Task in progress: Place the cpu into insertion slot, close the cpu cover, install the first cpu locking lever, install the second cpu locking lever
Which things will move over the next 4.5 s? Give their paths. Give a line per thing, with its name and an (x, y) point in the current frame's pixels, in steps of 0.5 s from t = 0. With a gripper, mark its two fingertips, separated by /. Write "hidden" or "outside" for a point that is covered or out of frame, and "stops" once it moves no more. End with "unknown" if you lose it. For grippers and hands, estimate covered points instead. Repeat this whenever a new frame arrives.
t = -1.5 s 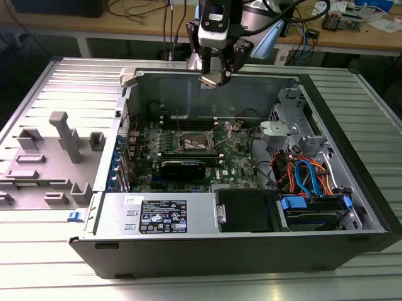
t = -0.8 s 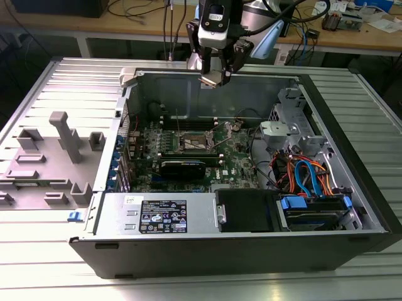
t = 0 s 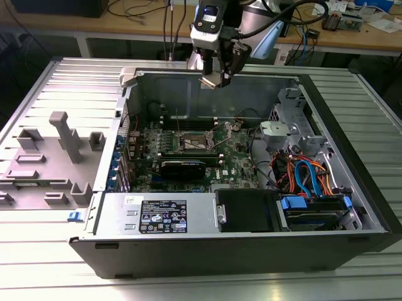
silver CPU chip: (212, 79) (212, 80) (212, 80) (212, 80) (211, 81) (211, 81) (210, 82) (209, 83) (207, 84) (206, 85)
gripper: (223, 83)/(208, 74) (223, 86)/(209, 75) (222, 86)/(210, 76) (222, 87)/(210, 76) (220, 87)/(209, 76) (220, 88)/(210, 77) (219, 89)/(211, 77) (217, 90)/(210, 78) (215, 91)/(208, 79) (214, 92)/(209, 80)

